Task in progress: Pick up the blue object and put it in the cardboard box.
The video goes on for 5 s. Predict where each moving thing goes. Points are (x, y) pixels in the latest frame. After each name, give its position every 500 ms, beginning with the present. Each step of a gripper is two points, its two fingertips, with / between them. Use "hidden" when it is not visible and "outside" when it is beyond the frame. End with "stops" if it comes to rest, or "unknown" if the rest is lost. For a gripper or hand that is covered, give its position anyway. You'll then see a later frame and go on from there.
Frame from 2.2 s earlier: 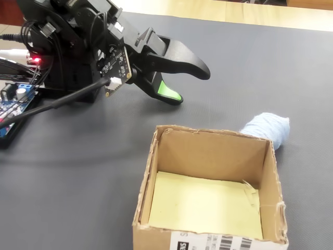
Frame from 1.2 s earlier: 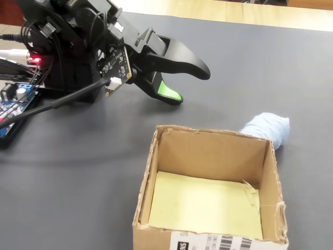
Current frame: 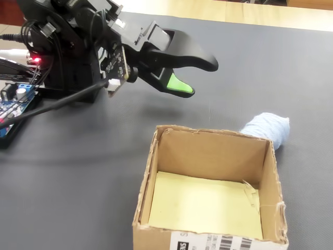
light blue yarn spool: (262, 135) (262, 135) (262, 135) (262, 135) (268, 141) (271, 99) (248, 105) (219, 123) (209, 153) (198, 184) (196, 190)
gripper: (217, 79)/(199, 92) (223, 81)/(204, 91) (254, 77)/(228, 84) (266, 115)/(238, 114) (284, 147)/(261, 143) (291, 123)/(277, 127) (280, 64)/(270, 76) (244, 126)/(233, 133) (252, 107)/(233, 120) (253, 48)/(234, 72) (214, 82)/(195, 97)

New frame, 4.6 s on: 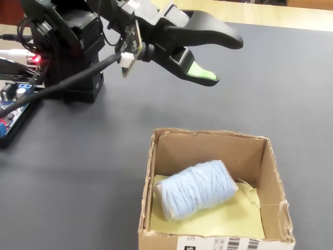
gripper: (247, 54)/(228, 77) (212, 83)/(193, 98) (205, 90)/(185, 103) stops

